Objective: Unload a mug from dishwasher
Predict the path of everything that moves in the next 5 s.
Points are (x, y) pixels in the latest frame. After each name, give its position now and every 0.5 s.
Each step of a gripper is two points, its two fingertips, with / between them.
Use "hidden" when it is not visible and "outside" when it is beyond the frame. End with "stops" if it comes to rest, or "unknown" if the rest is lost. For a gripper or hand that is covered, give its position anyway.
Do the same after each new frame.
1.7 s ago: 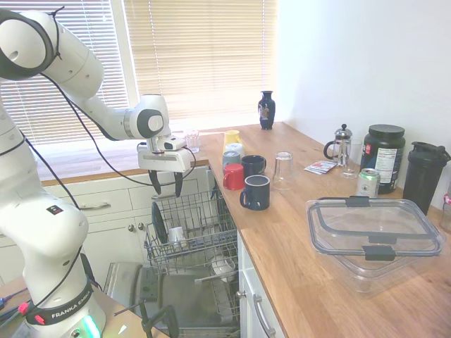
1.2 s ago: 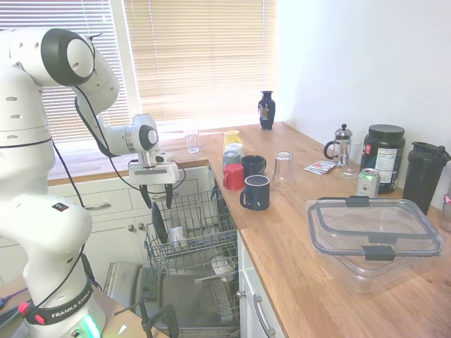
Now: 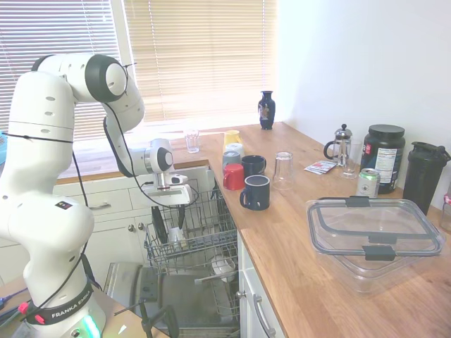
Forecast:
gripper: (182, 226)/(163, 228) (187, 231)/(168, 232) (184, 236)/(165, 238) (186, 244)/(167, 246) (187, 245)/(168, 246) (187, 246)/(167, 247) (187, 248)/(168, 250) (186, 248)/(169, 250) (183, 248)/(173, 249) (179, 249)/(177, 249) (179, 248)/(179, 248)

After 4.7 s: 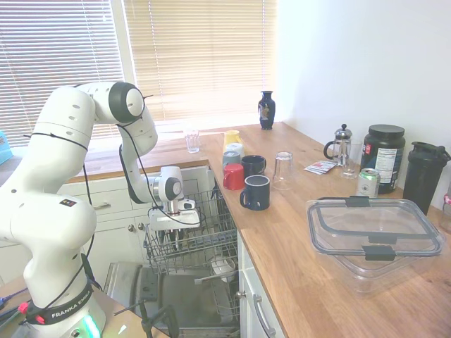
white mug: (177, 238) (180, 236) (187, 221) (194, 207) (200, 192) (202, 175) (204, 164) (205, 160) (207, 159) (210, 160) (214, 160)
wire dishwasher rack: (194, 232) (197, 232) (199, 231) (202, 231) stops
blue plate: (159, 225) (163, 225) (167, 224) (171, 223) stops
gripper: (179, 249)/(178, 249) (181, 245)/(180, 246) (186, 235)/(185, 235) (197, 218)/(196, 218) (199, 201)/(198, 201) (203, 182)/(202, 182) (205, 172)/(204, 172) (203, 168)/(202, 168) (208, 164)/(207, 164) (209, 167)/(209, 167) (214, 168)/(214, 168)

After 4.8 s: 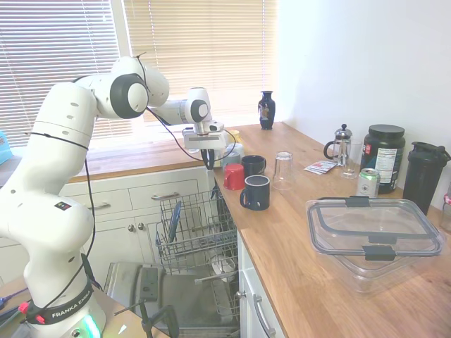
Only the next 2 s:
gripper: (212, 167)/(211, 167) (216, 169)/(216, 169) (217, 170)/(216, 170) (221, 170)/(216, 170) (223, 172)/(212, 172)

